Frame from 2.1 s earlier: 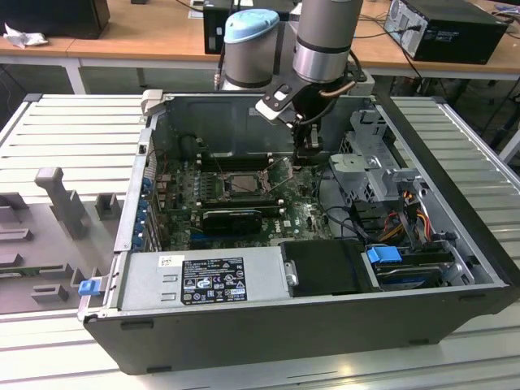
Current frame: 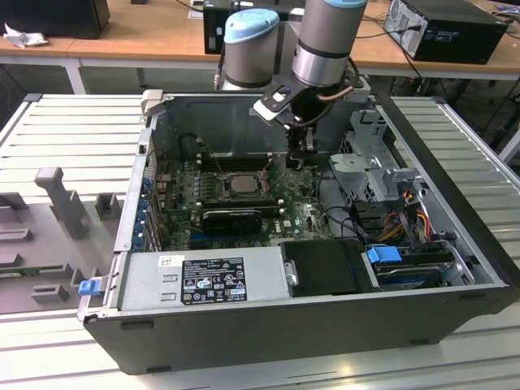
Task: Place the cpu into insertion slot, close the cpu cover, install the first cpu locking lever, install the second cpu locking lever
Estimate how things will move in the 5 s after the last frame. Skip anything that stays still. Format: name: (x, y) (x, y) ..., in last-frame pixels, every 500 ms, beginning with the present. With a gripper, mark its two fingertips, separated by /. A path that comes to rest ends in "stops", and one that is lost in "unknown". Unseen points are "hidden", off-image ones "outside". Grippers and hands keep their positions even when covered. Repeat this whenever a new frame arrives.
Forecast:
metal cpu socket cover: (275, 172) (271, 170) (267, 169) (262, 168) (258, 171) (253, 173) (249, 175) (246, 177) (246, 179) stops
gripper: (291, 167)/(290, 167) (284, 168)/(284, 167) (276, 168)/(276, 167) (271, 168)/(271, 168) (266, 171)/(266, 171) (260, 172)/(260, 172) (249, 173)/(249, 173) (242, 173)/(242, 173) (242, 171)/(242, 171) (242, 168)/(242, 168) (242, 161)/(242, 160)

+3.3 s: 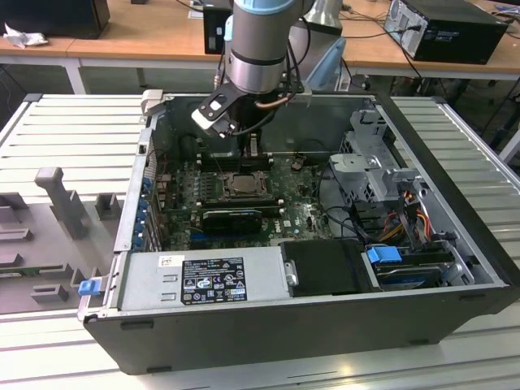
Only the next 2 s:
gripper: (245, 173)/(245, 173) (242, 172)/(242, 172) (242, 170)/(242, 170) (242, 163)/(242, 163) (242, 156)/(242, 155)

